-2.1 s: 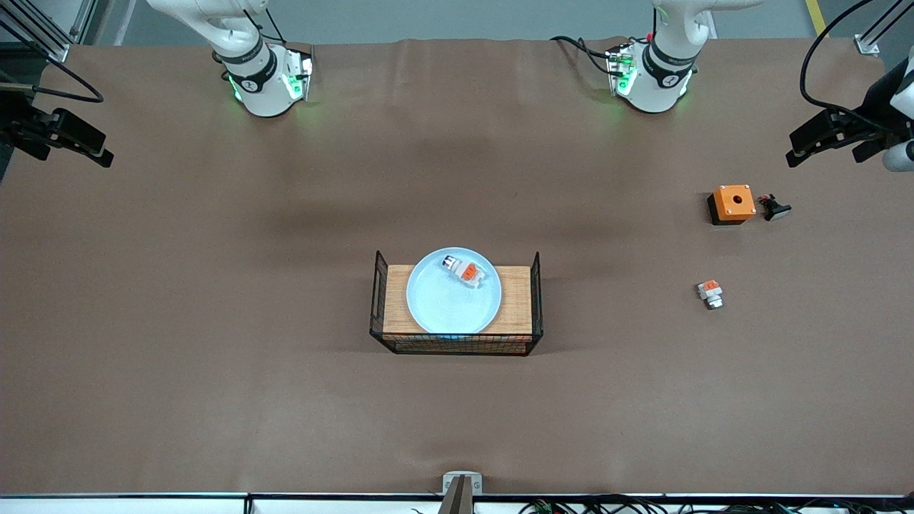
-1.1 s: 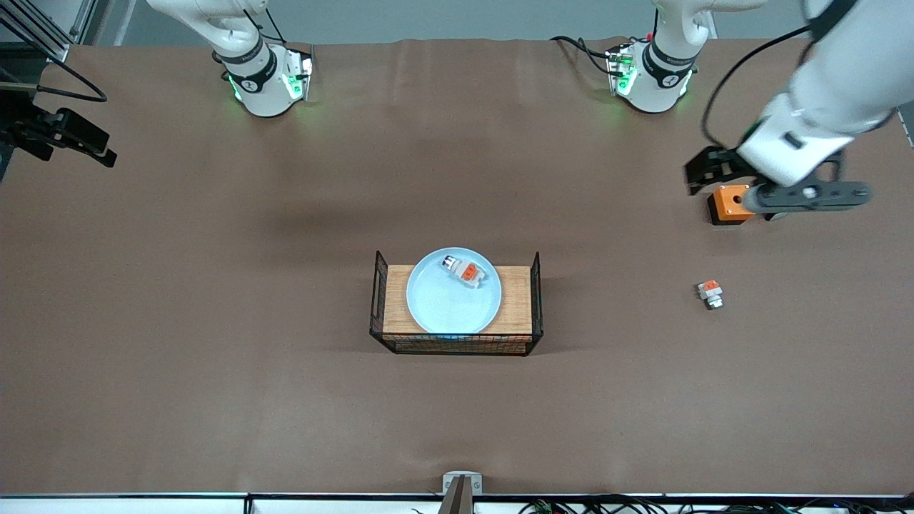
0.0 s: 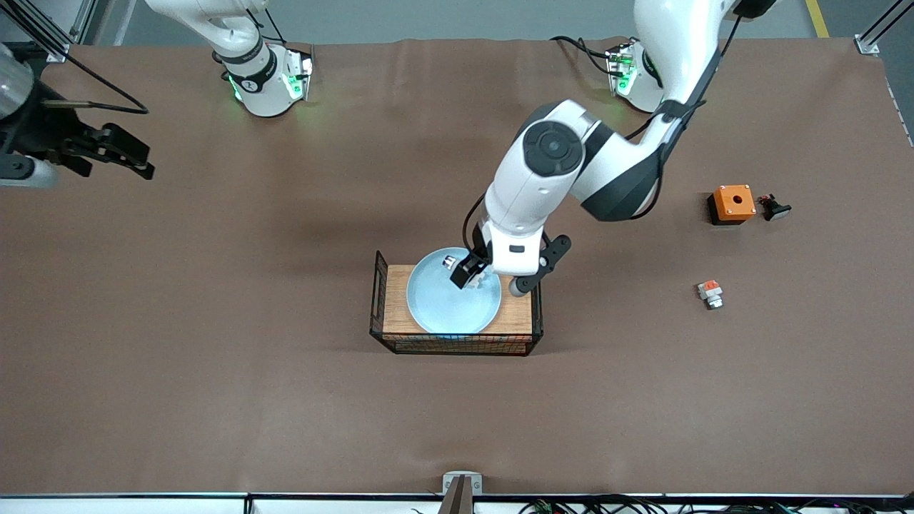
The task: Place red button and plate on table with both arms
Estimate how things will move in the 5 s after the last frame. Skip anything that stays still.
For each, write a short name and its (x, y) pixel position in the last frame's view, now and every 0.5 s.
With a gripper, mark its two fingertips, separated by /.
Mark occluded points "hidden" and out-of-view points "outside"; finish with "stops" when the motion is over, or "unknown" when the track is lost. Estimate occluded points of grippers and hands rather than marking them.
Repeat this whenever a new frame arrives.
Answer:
red and white push button: (463, 270) (463, 270) (463, 270) (463, 270) (466, 268) (530, 246) (640, 264) (751, 282) (775, 295) (770, 306) (762, 306)
robot's left gripper: (462, 281)/(491, 253) (453, 281)/(475, 252) (460, 286)/(478, 260) (456, 285)/(472, 262) (458, 280)/(468, 265) (520, 259)/(535, 244) (665, 264)/(683, 250) (760, 288)/(779, 280) (773, 304)/(791, 300) (762, 312)/(780, 310) (747, 308)/(764, 306)
robot's right gripper: (92, 171)/(150, 174) (171, 158)/(224, 172) (248, 164)/(296, 184) (278, 175)/(324, 196) (289, 183)/(333, 208) (337, 187)/(376, 212) (401, 202)/(425, 237) (423, 222)/(437, 259) (426, 237)/(439, 271) (427, 243)/(438, 271) (431, 249)/(438, 267)

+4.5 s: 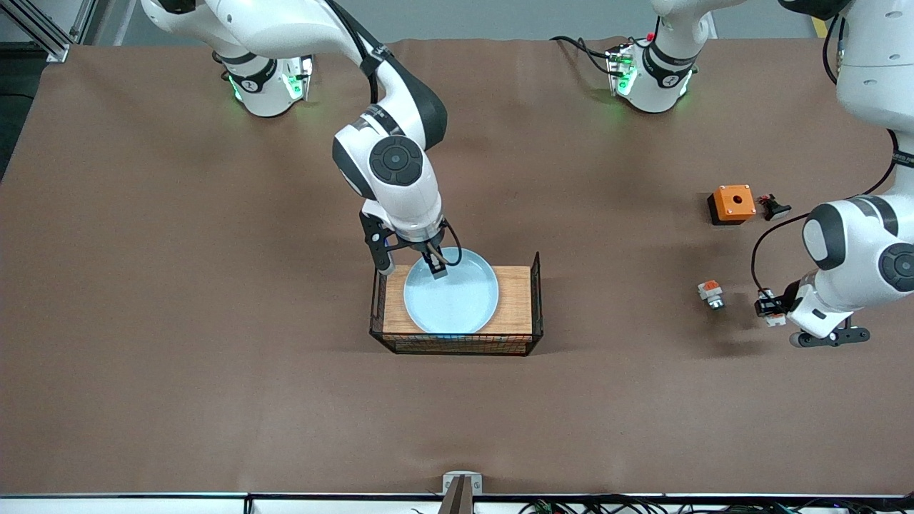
light blue plate: (451, 293) (453, 293) (456, 294) (460, 295) (460, 292) (418, 259) (363, 217) (290, 199) (185, 225) (180, 267) (193, 279)
robot's left gripper: (761, 312)/(779, 310) (747, 307)/(763, 306) (742, 316)/(781, 313) (776, 309)/(827, 308) (796, 261)/(853, 255) (803, 214)/(862, 204) (793, 185)/(855, 177) (776, 169)/(838, 163) (765, 171)/(826, 165) (768, 179)/(829, 173) (770, 180)/(830, 174)
robot's right gripper: (427, 243)/(438, 271) (431, 250)/(438, 267) (431, 258)/(434, 265) (439, 260)/(439, 261) (439, 255)/(439, 256) (432, 231)/(433, 232) (374, 161)/(375, 162) (231, 161)/(233, 162) (132, 212)/(133, 213) (128, 266)/(130, 266) (149, 285)/(150, 285)

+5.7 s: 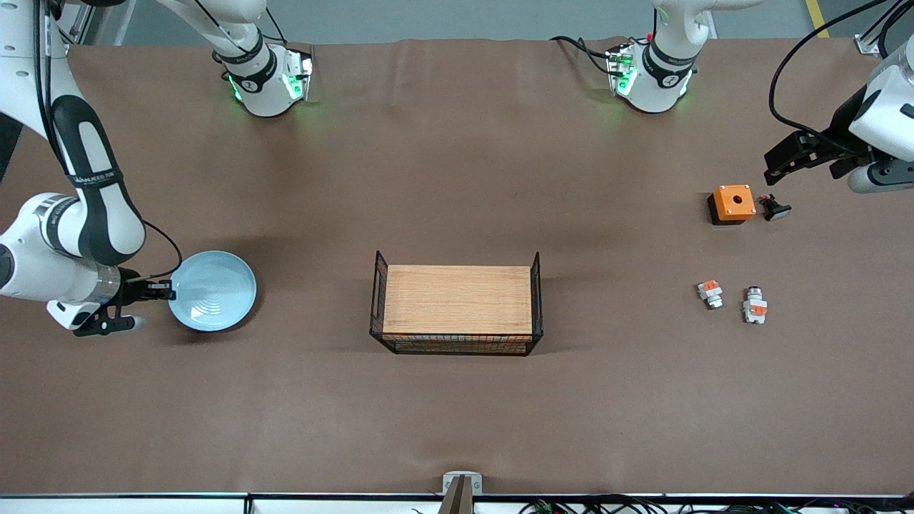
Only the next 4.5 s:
robot's left gripper: (770, 180)/(830, 174) (770, 180)/(830, 174) (770, 181)/(830, 174) (771, 181)/(831, 174) (771, 182)/(832, 175) (772, 182)/(832, 175) (773, 182)/(833, 175) (771, 181)/(831, 175) (751, 177)/(813, 174) (754, 176)/(816, 174)
robot's right gripper: (170, 296)/(171, 295) (177, 305)/(178, 305) (169, 310)/(187, 306) (136, 304)/(174, 300) (151, 277)/(194, 278) (129, 236)/(177, 238) (105, 204)/(158, 206) (77, 185)/(133, 187) (44, 172)/(105, 173) (41, 191)/(101, 194)

